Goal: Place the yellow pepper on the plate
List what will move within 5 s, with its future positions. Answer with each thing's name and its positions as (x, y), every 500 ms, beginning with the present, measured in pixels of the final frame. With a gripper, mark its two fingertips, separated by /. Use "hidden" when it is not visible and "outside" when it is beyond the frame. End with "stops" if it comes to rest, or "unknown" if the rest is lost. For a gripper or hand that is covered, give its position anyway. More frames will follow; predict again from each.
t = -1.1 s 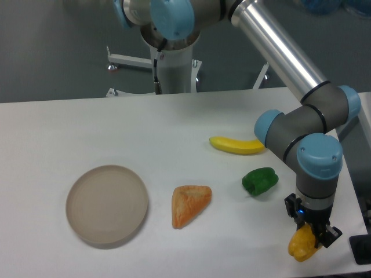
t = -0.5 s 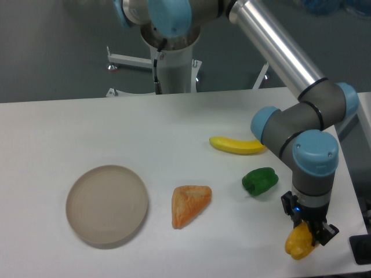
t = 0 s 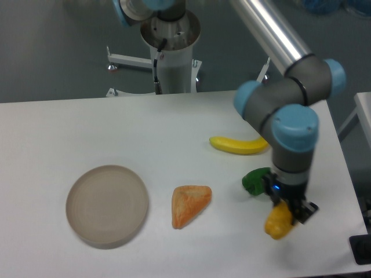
yellow pepper: (280, 221) (211, 194) (157, 186) (120, 189) (110, 191) (108, 193) stops
gripper: (294, 222)/(281, 210) (229, 189)/(215, 179) (151, 179)/(138, 172) (125, 180)/(111, 174) (117, 189)/(103, 183) (115, 190)/(101, 184) (115, 190)/(100, 184) (114, 191)/(100, 185) (121, 194)/(94, 181) (155, 196)/(127, 181) (203, 197)/(176, 179)

